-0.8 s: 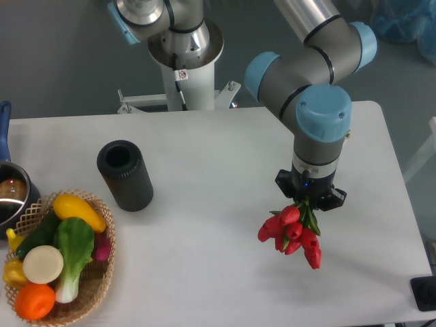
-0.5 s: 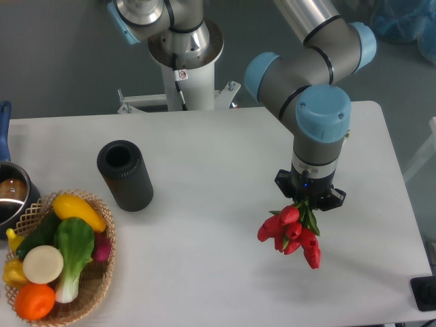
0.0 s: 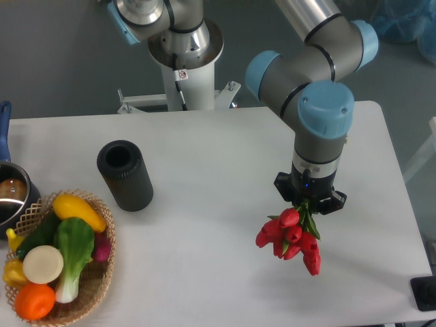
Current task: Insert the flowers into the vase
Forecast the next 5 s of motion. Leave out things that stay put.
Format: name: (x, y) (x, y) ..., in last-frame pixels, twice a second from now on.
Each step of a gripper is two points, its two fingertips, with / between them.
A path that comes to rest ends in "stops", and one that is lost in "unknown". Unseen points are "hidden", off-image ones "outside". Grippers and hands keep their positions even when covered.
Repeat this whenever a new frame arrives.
red tulip bouquet: (296, 228) (257, 230) (227, 206) (198, 182) (161, 137) (129, 96) (114, 82) (110, 86) (105, 97) (105, 111) (109, 125)
gripper: (307, 213)/(307, 213) (272, 222)/(272, 222) (225, 205)/(225, 205) (211, 189)/(211, 189) (166, 155)/(166, 155) (126, 112)/(125, 111) (113, 102)/(112, 100) (114, 109)/(112, 107) (106, 118)/(104, 116) (105, 127)/(103, 125) (115, 142)/(112, 139)

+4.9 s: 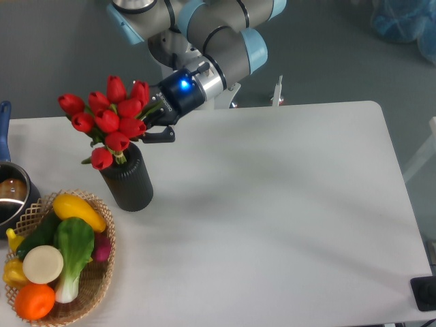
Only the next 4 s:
red tulip bouquet: (109, 124) (112, 129) (114, 135) (117, 138) (117, 141) (114, 144) stops
gripper: (113, 140)/(110, 136) (121, 148)/(118, 144) (124, 153)/(117, 143) (128, 157)/(114, 138) (142, 164)/(117, 132) (143, 163)/(117, 130) (158, 158)/(130, 128) (212, 142)/(179, 123) (301, 119)/(261, 111)

